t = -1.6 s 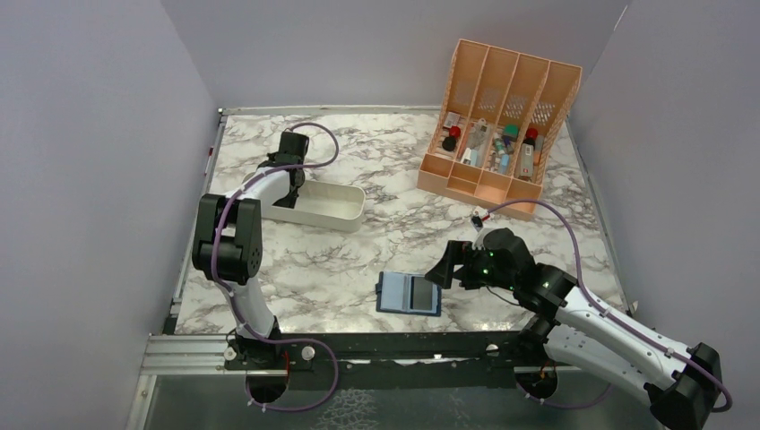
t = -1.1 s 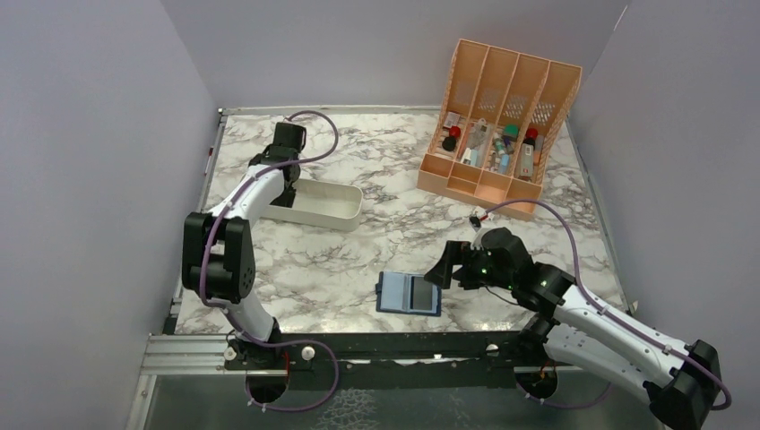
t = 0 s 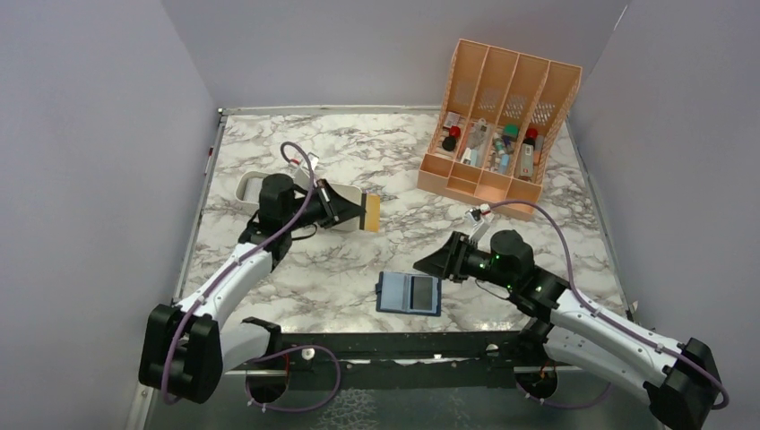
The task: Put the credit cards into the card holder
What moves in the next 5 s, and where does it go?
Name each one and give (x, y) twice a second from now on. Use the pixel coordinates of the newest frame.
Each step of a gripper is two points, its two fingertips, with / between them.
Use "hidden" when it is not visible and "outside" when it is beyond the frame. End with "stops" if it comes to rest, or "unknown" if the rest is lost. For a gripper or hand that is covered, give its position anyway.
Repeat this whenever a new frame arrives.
blue card holder: (408, 293) (408, 293) (408, 293) (408, 293) (408, 293) (409, 293) (411, 293) (411, 293) (411, 293) (415, 293) (424, 294)
gold credit card: (370, 213) (393, 237) (409, 257) (417, 275) (422, 289) (420, 288) (417, 288) (414, 291) (413, 292) (415, 292) (424, 291)
robot's left gripper: (364, 208)/(364, 208) (395, 243)/(395, 243) (399, 248)/(401, 247) (381, 248)/(388, 247) (383, 279)/(385, 279) (385, 290)/(385, 290) stops
robot's right gripper: (415, 264)/(423, 266) (407, 250)/(410, 252) (408, 252)/(408, 252) (415, 272)/(416, 272) (422, 287)/(422, 287) (419, 283)/(419, 284) (416, 284)/(417, 284) (413, 288)/(414, 289) (410, 290)/(411, 290) (404, 285)/(414, 288) (410, 285)/(425, 289)

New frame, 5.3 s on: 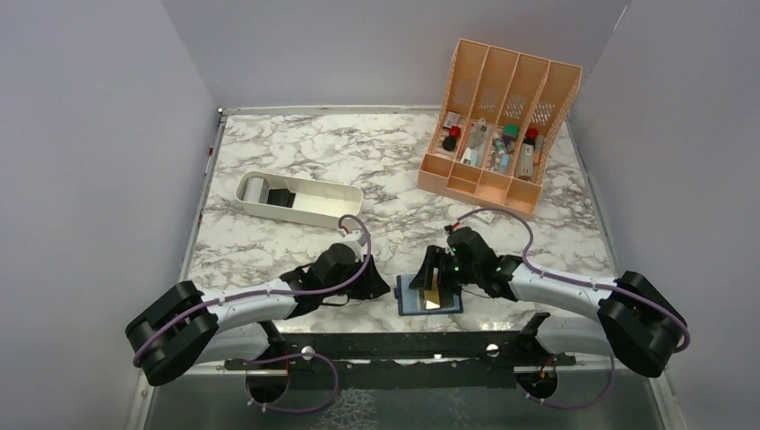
gold credit card: (429, 291) (435, 290) (437, 290) (439, 290) (439, 291) (434, 293) (428, 296) (420, 297) stops
robot's left gripper: (384, 288)/(389, 289) (391, 288)/(400, 289) (403, 287)/(412, 288) (410, 290)/(410, 290) (409, 292)/(409, 292) (409, 292)/(409, 292) (408, 293)/(408, 293) (400, 292)/(400, 292) stops
robot's right gripper: (412, 284)/(430, 289) (412, 283)/(436, 288) (414, 283)/(439, 287) (416, 283)/(442, 287) (422, 284)/(448, 286) (421, 288)/(441, 289) (419, 292)/(432, 292) (420, 286)/(442, 287) (430, 284)/(453, 286) (429, 287)/(446, 288) (421, 289)/(436, 290)

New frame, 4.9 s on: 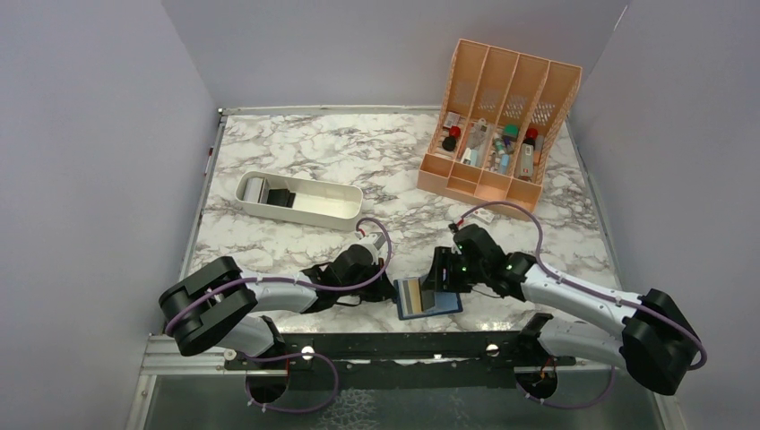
robot's left gripper: (396, 292)/(396, 292) (396, 292)/(396, 292) (396, 292)/(396, 292) (389, 285)/(392, 285) (357, 221)/(372, 222) (279, 176)/(297, 176) (253, 180)/(271, 182) (247, 185)/(268, 189) (251, 189)/(261, 191) (255, 186)/(258, 187) (268, 184)/(268, 184)
robot's right gripper: (422, 287)/(438, 288) (416, 291)/(433, 292) (411, 290)/(425, 291) (406, 292)/(419, 293) (412, 281)/(428, 281) (418, 277)/(434, 273) stops

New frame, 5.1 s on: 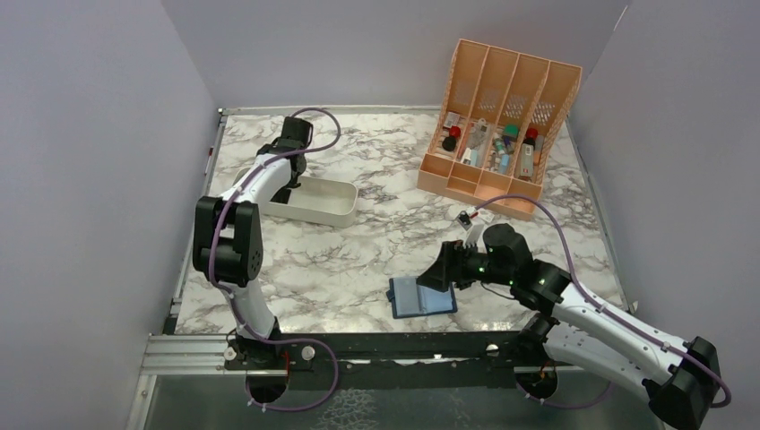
silver credit card: hidden hidden (349, 188) (366, 211) (383, 234) (392, 247) (408, 271) (420, 278) (426, 280) (426, 286) (426, 296)
robot's left gripper: (273, 183)/(273, 183) (302, 167)/(302, 167) (347, 182)/(347, 182) (378, 221)/(378, 221) (386, 236)/(386, 236) (382, 240)/(385, 238) (376, 252)/(380, 250) (380, 271)/(384, 270) (388, 286)/(391, 286) stops
robot's right gripper: (418, 280)/(434, 275) (418, 278)/(432, 274) (421, 266)/(427, 265) (412, 248)/(414, 249) (399, 243)/(400, 245) (402, 244)/(402, 244) (414, 271)/(414, 271) (427, 277)/(428, 277) (432, 277)/(432, 277) (432, 283)/(432, 283) (432, 293)/(432, 293)

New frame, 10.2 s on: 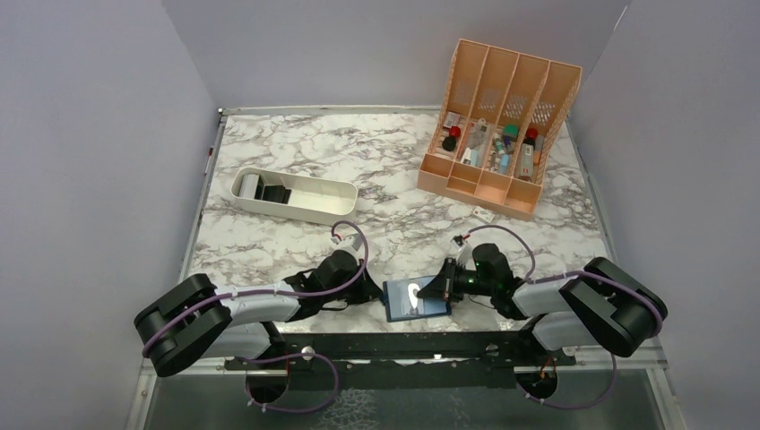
robot's left gripper: (382, 293)/(382, 293) (382, 293)/(382, 293) (382, 294)/(382, 294) (387, 299)/(392, 299) (391, 300)/(398, 300) (395, 300)/(395, 300) (388, 296)/(388, 296) (387, 297)/(396, 297) (395, 298)/(396, 298) (398, 293)/(398, 293) (408, 290)/(408, 290)
robot's right gripper: (418, 294)/(419, 294) (411, 292)/(415, 293) (418, 289)/(425, 291) (413, 289)/(419, 290) (416, 287)/(425, 288) (417, 290)/(420, 291) (412, 275)/(429, 276) (428, 268)/(452, 273) (427, 275)/(448, 279) (423, 277)/(433, 279) (422, 282)/(428, 284)

